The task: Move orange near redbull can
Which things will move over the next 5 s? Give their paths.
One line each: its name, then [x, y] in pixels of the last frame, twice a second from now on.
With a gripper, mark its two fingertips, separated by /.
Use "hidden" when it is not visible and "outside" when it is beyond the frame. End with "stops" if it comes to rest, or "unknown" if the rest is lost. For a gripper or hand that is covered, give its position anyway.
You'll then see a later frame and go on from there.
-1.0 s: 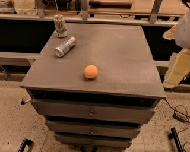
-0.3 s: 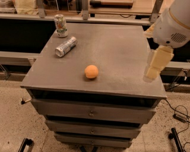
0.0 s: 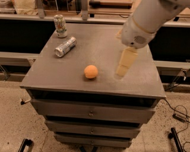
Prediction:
orange: [91, 72] [91, 72] [91, 72] [91, 72] [92, 70] [93, 66] [93, 68] [94, 61] [99, 48] [95, 45] [90, 42]
robot gripper with yellow fingers: [118, 77]/[116, 36] [100, 79]/[98, 41] [91, 84]/[91, 48] [90, 87]/[89, 55] [89, 83]/[89, 58] [90, 76]/[89, 60] [89, 76]/[89, 62] [90, 69]/[90, 56] [94, 55]/[95, 45] [89, 50]/[91, 41] [84, 45]/[87, 38]

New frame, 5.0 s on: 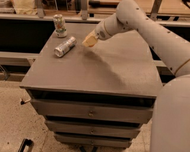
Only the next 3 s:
orange: [90, 42] [85, 42] [82, 42] [82, 43] [81, 44] [80, 44] [79, 45]
robot gripper with yellow fingers: [84, 45]/[87, 38] [78, 45]/[81, 38] [75, 45]/[78, 38] [73, 46]/[77, 39] [74, 45]/[80, 35] [76, 44]/[84, 28] [78, 42]/[88, 22]

